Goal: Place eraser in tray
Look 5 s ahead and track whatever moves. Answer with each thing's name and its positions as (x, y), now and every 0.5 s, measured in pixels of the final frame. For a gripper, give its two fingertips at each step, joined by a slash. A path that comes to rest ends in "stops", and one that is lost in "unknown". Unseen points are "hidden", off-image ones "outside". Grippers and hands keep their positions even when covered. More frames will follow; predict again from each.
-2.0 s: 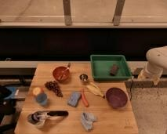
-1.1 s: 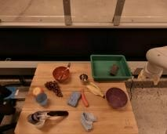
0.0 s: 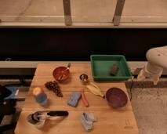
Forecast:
robot's right gripper: (139, 80)/(158, 84) (139, 79)/(157, 82) (123, 71)/(139, 72) (112, 67)/(127, 68) (112, 67)/(127, 68) (112, 63)/(126, 64) (104, 62)/(116, 62) (103, 63)/(116, 63) (106, 66)/(119, 66) (113, 73)/(126, 74) (114, 73)/(126, 76)

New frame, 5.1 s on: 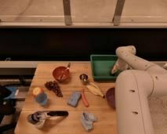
dark rectangular eraser: (114, 70) (114, 70) (114, 70) (114, 70) (113, 69) (113, 69) (113, 69) (114, 69) (115, 70) (114, 68) (111, 63)
robot's right gripper: (114, 73)/(126, 76) (113, 73)/(126, 76) (113, 73)/(126, 76) (113, 73)/(126, 76) (111, 69)/(123, 72) (109, 69)/(121, 71) (107, 68)/(118, 70) (108, 70)/(120, 72) (113, 71)/(117, 72) (115, 71)/(116, 71) (114, 66)/(114, 66)

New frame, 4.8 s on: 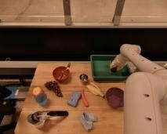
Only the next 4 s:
dark rectangular eraser: (114, 66) (107, 59) (103, 56) (103, 61) (102, 66) (102, 68) (102, 69) stops
robot's right gripper: (115, 69)/(116, 69) (110, 61)/(111, 61) (105, 58)/(106, 58) (105, 63)/(106, 63) (103, 69)/(104, 69) (101, 70)/(106, 71) (98, 70)/(110, 72) (98, 69)/(110, 71) (100, 67)/(113, 68)

